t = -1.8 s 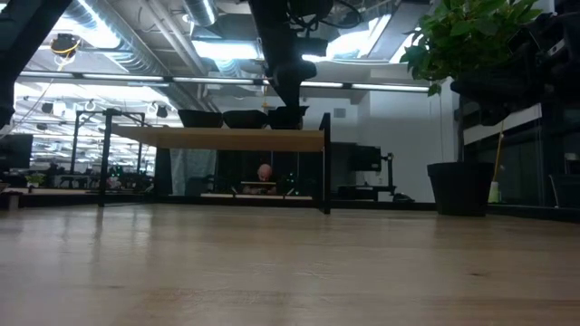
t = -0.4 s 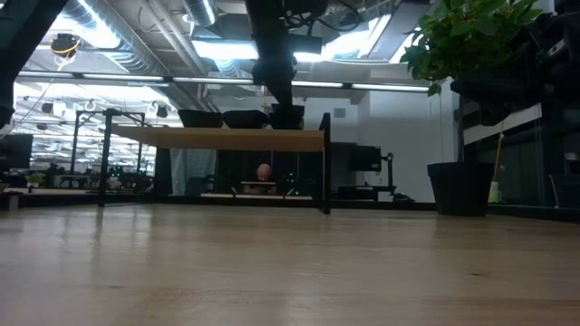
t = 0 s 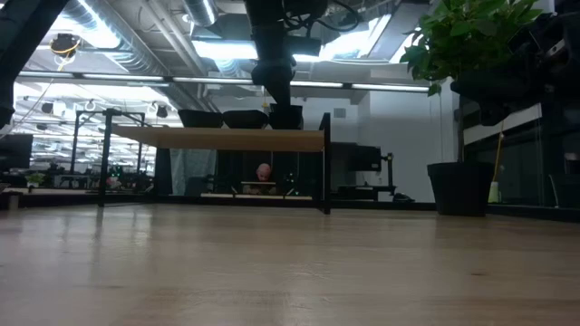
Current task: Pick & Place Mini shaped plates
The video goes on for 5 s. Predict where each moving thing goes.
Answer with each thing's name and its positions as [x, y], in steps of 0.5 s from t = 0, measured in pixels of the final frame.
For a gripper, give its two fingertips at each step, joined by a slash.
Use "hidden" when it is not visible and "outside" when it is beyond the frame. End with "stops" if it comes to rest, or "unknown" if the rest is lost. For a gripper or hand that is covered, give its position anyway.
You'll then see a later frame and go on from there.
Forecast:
robot's left gripper: [287, 112]/[287, 113] [289, 110]/[287, 113] [288, 77]/[287, 79] [289, 33]/[285, 30] [292, 108]/[291, 107] [297, 115]/[297, 116] [303, 90]/[303, 90] [264, 22]/[256, 19] outside outside outside

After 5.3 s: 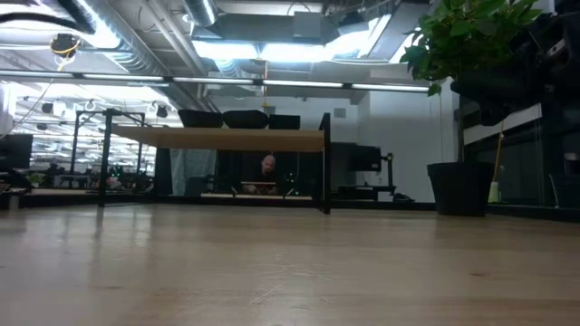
black shaped mini plate: hidden hidden hidden hidden hidden [42, 104] [128, 80] [215, 57] [257, 52] [224, 71] [205, 84]
robot's left gripper: outside outside outside outside outside [58, 112]/[58, 112] [181, 85]/[181, 84] [246, 56]/[246, 56] [241, 58]/[241, 58] [209, 70]/[209, 70] [188, 81]/[188, 81]

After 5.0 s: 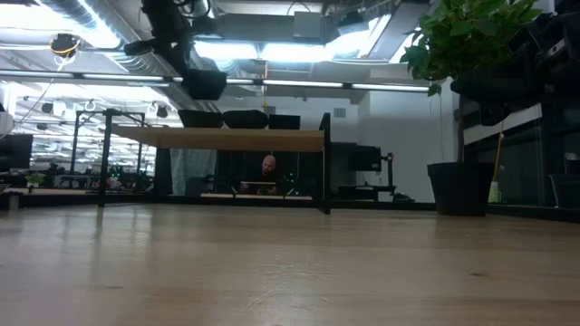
black shaped mini plate: [205, 84] [204, 95] [203, 107] [201, 120] stops
robot's left gripper: [188, 81]/[188, 81] [188, 93]/[188, 93] [186, 94]/[191, 93] [185, 95]/[199, 90] [198, 87]/[210, 80] [208, 72]/[216, 64] [202, 41]/[200, 27] outside [113, 8]/outside [8, 64]/outside outside

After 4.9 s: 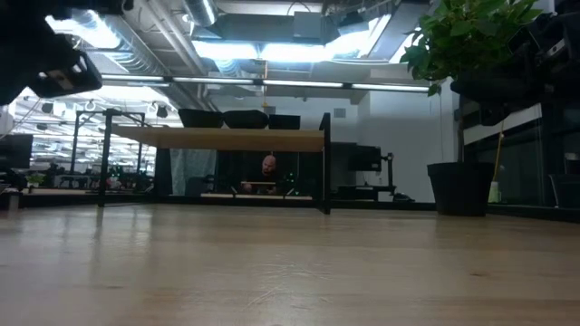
black shaped mini plate: hidden hidden hidden hidden hidden hidden [31, 153] [126, 92] [261, 58] [298, 62] [320, 47]
robot's left gripper: outside outside outside outside outside outside [14, 169]/[13, 169] [170, 113]/[170, 113] [254, 86]/[254, 86] [287, 79]/[287, 79] [306, 57]/[306, 57]

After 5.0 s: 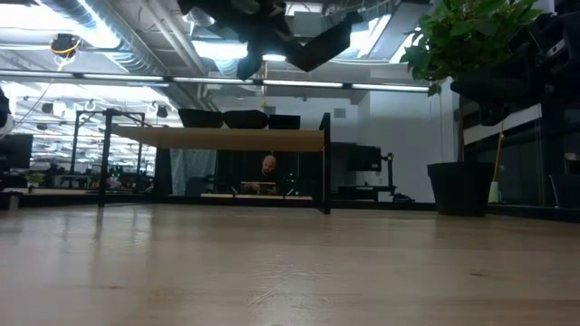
black shaped mini plate: [320, 47] [286, 60] [252, 72] [217, 85] [205, 92] [202, 101] [201, 120] stops
robot's left gripper: [306, 57]/[306, 57] [280, 65]/[280, 65] [249, 69]/[249, 69] [210, 80]/[210, 80] [199, 86]/[199, 86] [200, 97]/[200, 96] [198, 99]/[200, 97] [210, 56]/[213, 51] [204, 72]/[205, 62] [175, 133]/[174, 125] [184, 118]/[184, 113]

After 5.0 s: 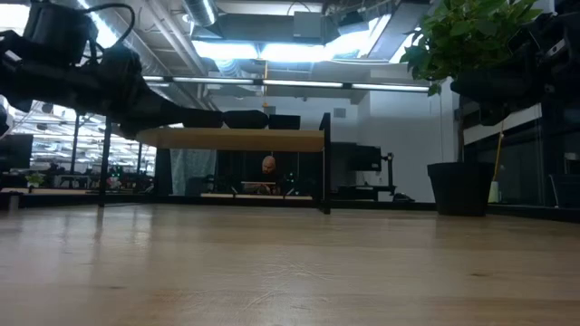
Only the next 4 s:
robot's left gripper: [184, 118]/[184, 113] [177, 70]/[175, 64] [162, 67]/[159, 61] [161, 91]/[158, 86] stops

